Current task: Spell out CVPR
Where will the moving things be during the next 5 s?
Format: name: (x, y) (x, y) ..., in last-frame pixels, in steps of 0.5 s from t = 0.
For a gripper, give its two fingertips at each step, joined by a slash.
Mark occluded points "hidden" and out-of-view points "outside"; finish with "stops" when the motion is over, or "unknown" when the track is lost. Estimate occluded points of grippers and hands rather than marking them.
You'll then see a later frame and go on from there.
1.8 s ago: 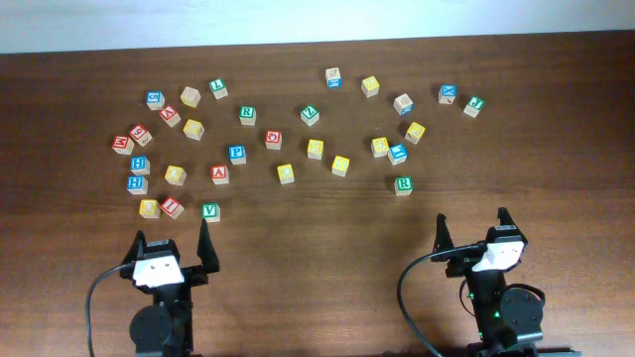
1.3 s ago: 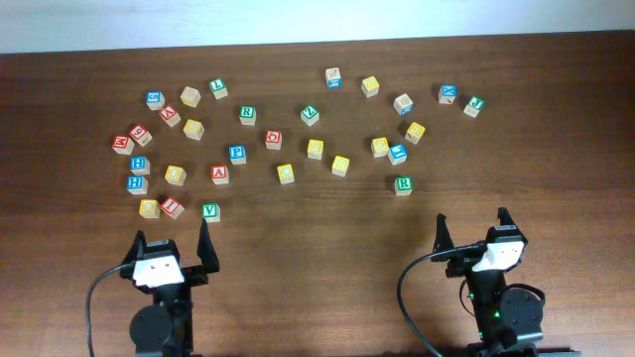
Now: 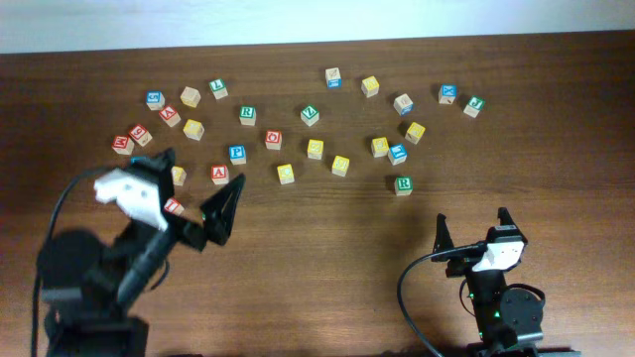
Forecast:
yellow C block: (286, 174) hidden hidden hidden hidden hidden hidden hidden hidden (273, 243) (269, 242)
robot's left gripper: (175, 148)/(234, 171) (262, 167)/(309, 170) (261, 179)/(302, 172) (270, 177)/(288, 174) (271, 180)/(284, 178) (261, 185)/(297, 178) (268, 180)/(286, 177) (273, 178)/(281, 177) (284, 237)/(292, 237) (263, 242)/(281, 242) (265, 240)/(274, 239)

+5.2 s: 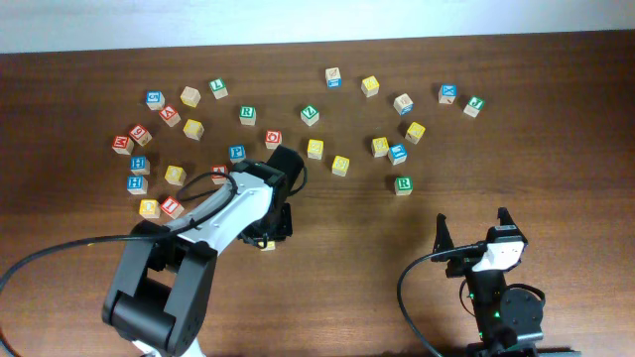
green V block: hidden (211, 212) (211, 212) (211, 212) (216, 207) (266, 208) (289, 226) (289, 238) stops
robot's left gripper: (257, 238)/(272, 237) (225, 197)/(261, 191) (191, 204)/(227, 199) (204, 212)/(229, 209) (211, 216)/(221, 215) (261, 198)/(270, 197) (285, 238)/(296, 238) (279, 240)/(298, 239) (242, 163)/(271, 157) (198, 157)/(242, 140) (212, 148)/(255, 135)

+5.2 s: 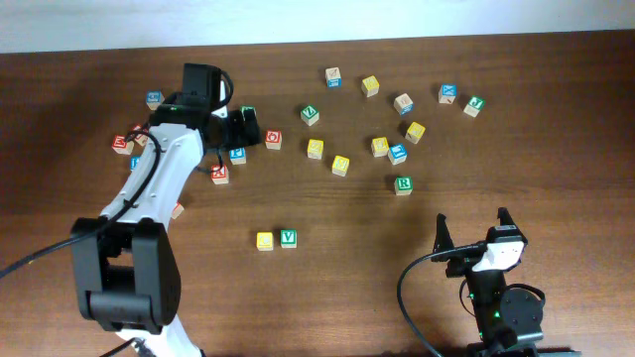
blue P block: (237, 155) (237, 155) (237, 155) (237, 155) (238, 155) (269, 169) (312, 225) (312, 234) stops
robot's left gripper: (213, 142)/(256, 132) (221, 148)/(249, 141) (229, 152)/(246, 148) (231, 152)/(244, 149) (232, 153)/(243, 151) (268, 167)/(277, 165) (313, 224)/(323, 224) (304, 231)/(316, 230) (301, 233)/(323, 232) (283, 162)/(309, 158) (220, 91)/(252, 89)

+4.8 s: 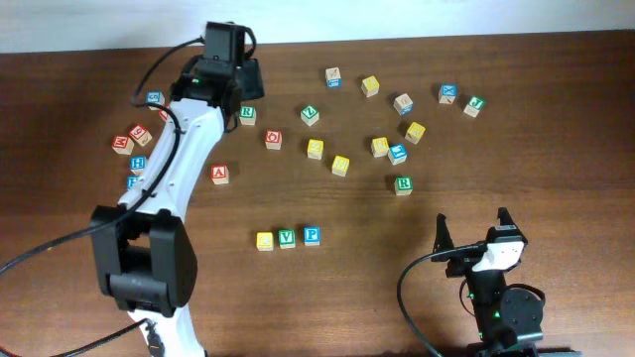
robot's left gripper: (218, 79)/(250, 74) (229, 100)/(257, 103) (241, 112)/(261, 114) (246, 112)/(258, 114) (247, 110)/(256, 111) (288, 129)/(297, 129) (341, 229)/(350, 230) (333, 232)/(344, 232) (334, 230)/(343, 230) (333, 233)/(343, 233) (329, 232)/(342, 231)

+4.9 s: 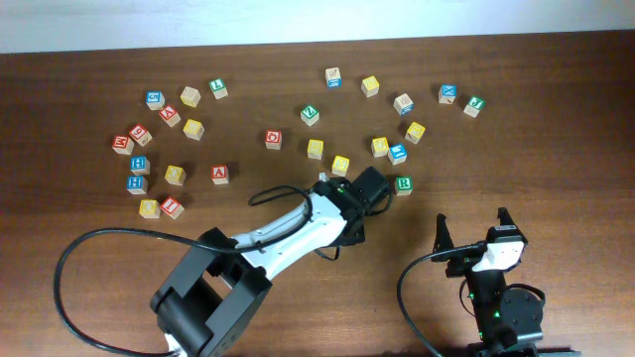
robot's left gripper: (328, 234)/(341, 233) (331, 230)/(343, 229) (328, 226)/(338, 225) (332, 228)/(342, 227) (331, 221)/(347, 219) (227, 161)/(263, 148) (178, 179)/(224, 156) (190, 186)/(237, 171) (181, 222)/(230, 207) (221, 245)/(221, 245) (240, 243)/(240, 243)
robot's right gripper: (442, 216)/(492, 212) (442, 216)/(493, 212) (442, 216)/(492, 212) (442, 216)/(492, 212) (442, 216)/(493, 212) (442, 216)/(492, 212) (418, 234)/(463, 202) (422, 205)/(470, 191) (384, 194)/(417, 198) (384, 223)/(390, 223) (362, 226)/(362, 226)

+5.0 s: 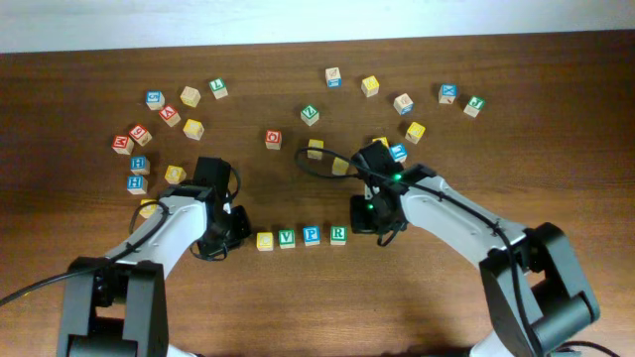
green R block: (338, 235) (332, 236) (328, 236) (325, 236) stops
robot's left gripper: (240, 243)/(240, 243) (255, 241)/(255, 241) (265, 241)/(265, 241) (265, 241)/(265, 241) (248, 240)/(248, 240) (276, 264)/(276, 264) (274, 253)/(274, 253) (275, 242)/(275, 242) (292, 255)/(292, 255) stops
robot's right gripper: (362, 226)/(362, 226) (341, 233)/(342, 233) (332, 243)/(332, 243) (332, 239)/(332, 239) (342, 235)/(342, 235) (344, 184)/(344, 184) (360, 183)/(360, 183) (362, 190)/(362, 190) (374, 183)/(374, 183) stops

